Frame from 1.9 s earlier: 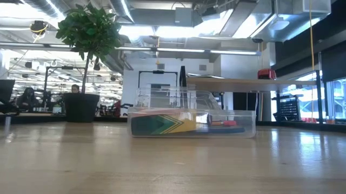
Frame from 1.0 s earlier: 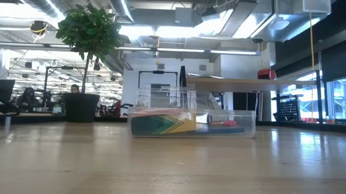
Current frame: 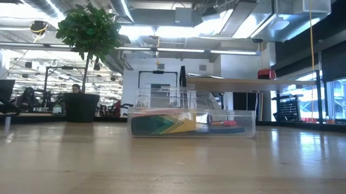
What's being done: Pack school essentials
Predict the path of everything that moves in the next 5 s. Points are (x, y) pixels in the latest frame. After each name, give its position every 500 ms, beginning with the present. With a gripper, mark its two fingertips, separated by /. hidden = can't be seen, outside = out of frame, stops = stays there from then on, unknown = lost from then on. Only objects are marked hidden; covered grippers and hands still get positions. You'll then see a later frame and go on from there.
yellow eraser: hidden hidden hidden hidden hidden (238, 68) (218, 92) (223, 111) (224, 121) (225, 126) (225, 126)
robot's right gripper: outside outside outside outside outside (238, 71)/(231, 73) (222, 98)/(217, 97) (227, 116)/(222, 114) (227, 120)/(222, 118) (235, 116)/(227, 115) (235, 96)/(235, 96)

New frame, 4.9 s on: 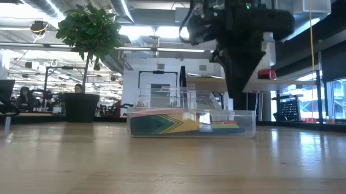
robot's left gripper: outside outside outside outside outside outside outside outside outside (59, 2)/(59, 2) (73, 17)/(73, 17)
robot's right gripper: (236, 100)/(234, 100) (241, 59)/(240, 59) outside outside outside outside outside outside outside outside outside

